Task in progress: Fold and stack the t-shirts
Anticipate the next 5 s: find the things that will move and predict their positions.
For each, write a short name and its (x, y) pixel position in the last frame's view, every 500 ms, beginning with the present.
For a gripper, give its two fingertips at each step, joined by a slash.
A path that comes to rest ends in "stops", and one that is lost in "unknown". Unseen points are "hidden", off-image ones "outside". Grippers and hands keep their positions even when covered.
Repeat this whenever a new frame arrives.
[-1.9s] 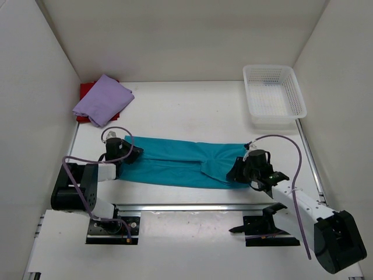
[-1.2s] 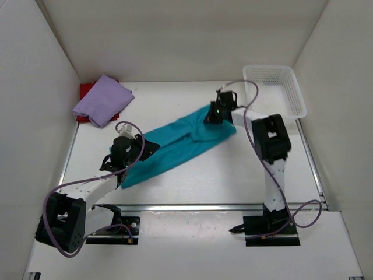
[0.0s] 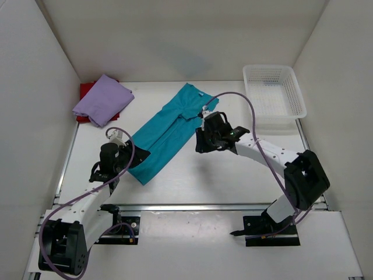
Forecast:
teal t-shirt: (169, 131) (169, 131) (185, 136) (191, 138) (192, 138) (191, 142) (189, 142) (190, 131) (190, 127) stops
robot's left gripper: (146, 154)/(150, 152) (147, 154)/(151, 152) (155, 160)/(159, 158) (158, 170)/(165, 169) (166, 178)/(171, 178) (167, 184)/(168, 184) (166, 183)/(166, 183) (165, 136)/(165, 136) (166, 133)/(168, 132) (167, 128)/(171, 126) (169, 151)/(172, 150)
robot's right gripper: (195, 150)/(198, 150) (169, 158)/(172, 158) (197, 157)/(197, 157) (218, 165)/(221, 166) (212, 186)/(215, 186) (213, 190)/(213, 190) (213, 184)/(213, 184) (217, 136)/(217, 136) (214, 127)/(214, 127) (212, 119)/(212, 119) (184, 141)/(184, 141)

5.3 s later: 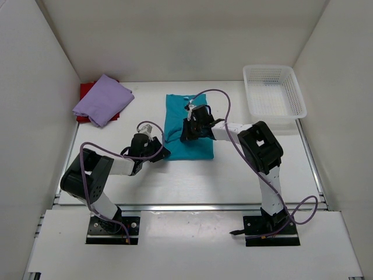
teal t-shirt: (188, 128) (187, 130) (187, 130) (187, 132) (186, 134) (186, 134) (186, 139) (186, 146) (188, 139) (189, 128) (188, 128)
robot's left gripper: (167, 154)/(171, 152) (165, 155)/(169, 154) (170, 131)/(173, 130) (163, 136)/(168, 132) (154, 160)/(163, 157) (163, 164)/(167, 162) (165, 164)/(165, 164) (159, 185)/(159, 185) (164, 124)/(165, 124) (159, 123)/(163, 120) (176, 117)/(180, 115)
robot's right gripper: (181, 139)/(181, 139) (186, 112)/(186, 112) (202, 150)/(202, 150) (205, 153)/(205, 153) (212, 164)/(217, 164) (211, 164)/(212, 164) (211, 164)/(211, 164) (209, 192)/(209, 192) (214, 126)/(214, 126) (207, 107)/(209, 108) (203, 119)/(203, 119)

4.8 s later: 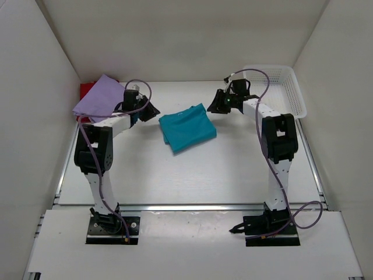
teal t-shirt: (188, 128) (188, 128) (190, 143) (190, 143) (191, 143) (192, 143) (197, 146) (198, 146) (197, 142) (192, 126) (147, 112)
robot's left gripper: (156, 114)/(160, 111) (185, 143)/(189, 141) (175, 158)/(179, 157) (177, 133)/(180, 132) (164, 136)/(167, 133) (156, 140)/(166, 134) (172, 141)/(179, 138) (171, 142)/(179, 139) (176, 142)/(183, 141) (190, 135)/(190, 135) (132, 85)/(133, 85)
robot's right gripper: (207, 110)/(210, 110) (203, 133)/(203, 133) (205, 158)/(205, 158) (201, 130)/(201, 130) (208, 132)/(208, 132) (202, 125)/(207, 126) (208, 131)/(216, 134) (215, 126)/(216, 135) (216, 121)/(222, 122) (220, 140)/(226, 143) (220, 147)/(227, 151)

